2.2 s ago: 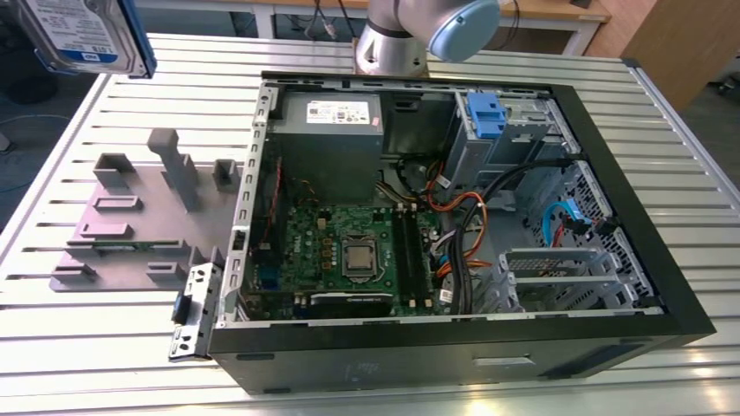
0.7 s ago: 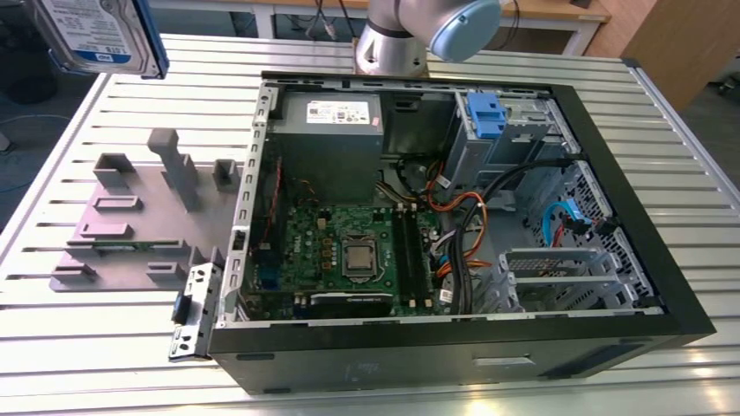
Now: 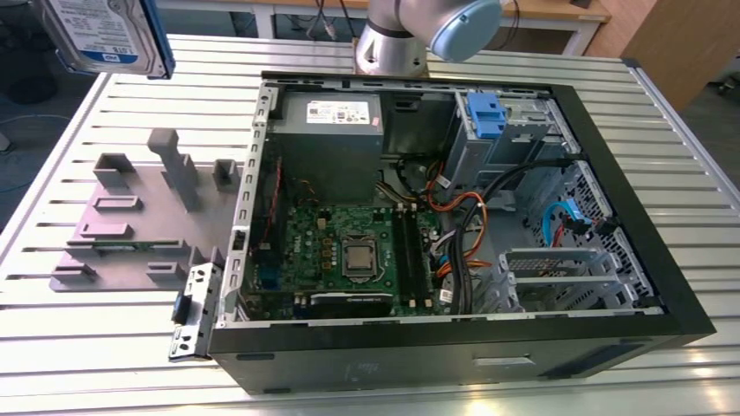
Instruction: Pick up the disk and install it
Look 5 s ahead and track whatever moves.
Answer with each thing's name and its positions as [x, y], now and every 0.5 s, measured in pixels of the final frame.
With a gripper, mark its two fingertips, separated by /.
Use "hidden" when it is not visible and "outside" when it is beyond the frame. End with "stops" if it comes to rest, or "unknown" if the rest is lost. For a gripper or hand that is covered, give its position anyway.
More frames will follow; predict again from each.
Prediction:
hard disk in blue caddy: [101, 25] [105, 25] [109, 25] [113, 25] [118, 26] [122, 26] [127, 26] [131, 27] [135, 27] [139, 27] [143, 27]

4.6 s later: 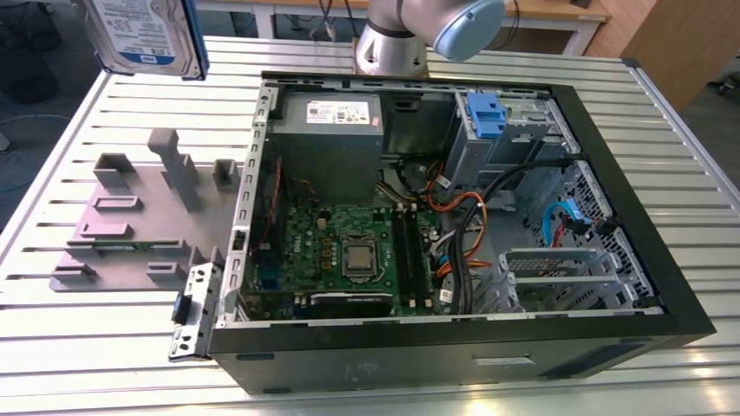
hard disk in blue caddy: [140, 27] [144, 27] [147, 27] [150, 27] [153, 27] [156, 27] [159, 27] [163, 27] [166, 27] [170, 27] [174, 27]

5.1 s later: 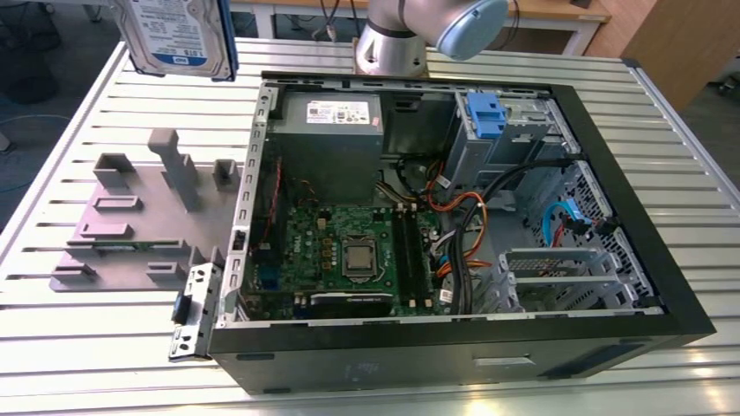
hard disk in blue caddy: [175, 27] [179, 27] [183, 27] [187, 27] [191, 27] [195, 27] [199, 28] [203, 28] [209, 28] [213, 28] [218, 28]

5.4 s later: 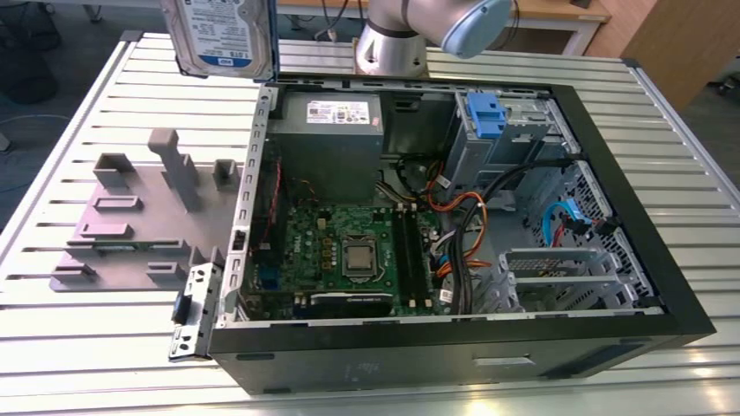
hard disk in blue caddy: [221, 28] [224, 28] [228, 28] [233, 28] [238, 28] [242, 28] [246, 28] [249, 28] [254, 28] [258, 28] [262, 28]
gripper: outside outside outside outside outside outside outside outside/[217, 0] outside/[221, 0] outside/[226, 0] outside/[231, 1]

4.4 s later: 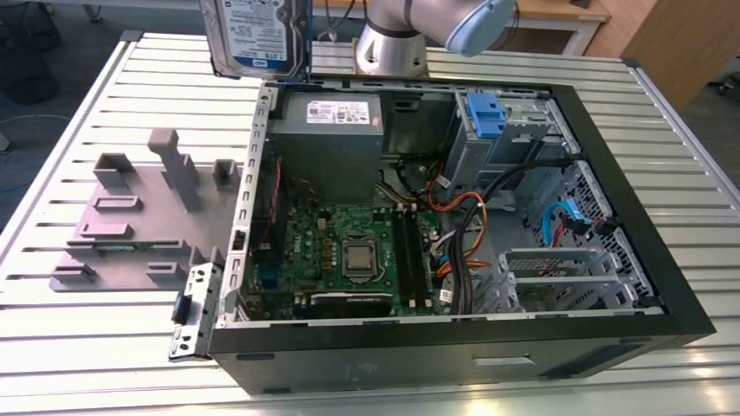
hard disk in blue caddy: [257, 28] [261, 28] [266, 28] [270, 29] [274, 29] [278, 29] [282, 29] [286, 29] [290, 29] [294, 29] [298, 29]
gripper: outside/[225, 0] outside/[230, 1] outside/[234, 1] outside/[239, 1] outside/[243, 1] outside/[248, 1] outside/[252, 1] outside/[256, 2] outside/[261, 2] outside/[266, 2] outside/[270, 2]

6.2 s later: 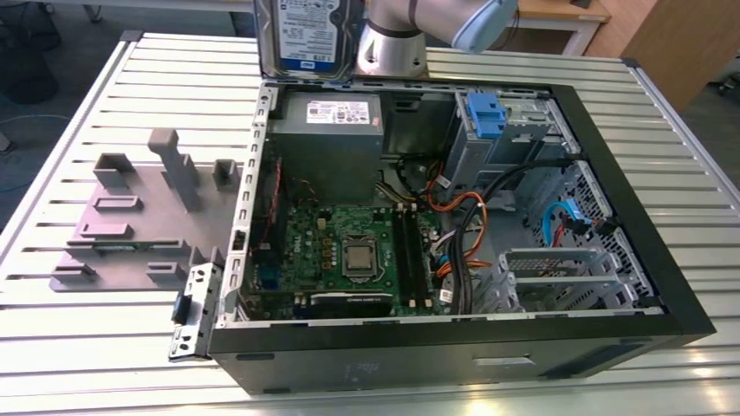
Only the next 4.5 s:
hard disk in blue caddy: [309, 29] [314, 29] [319, 29] [324, 29] [328, 29] [333, 30] [338, 30] [342, 30] [347, 30] [351, 30]
gripper: outside/[281, 3] outside/[286, 3] outside/[291, 3] outside/[296, 3] outside/[301, 4] outside/[306, 4] outside/[312, 4] outside/[317, 4] outside/[322, 4] outside/[326, 5]

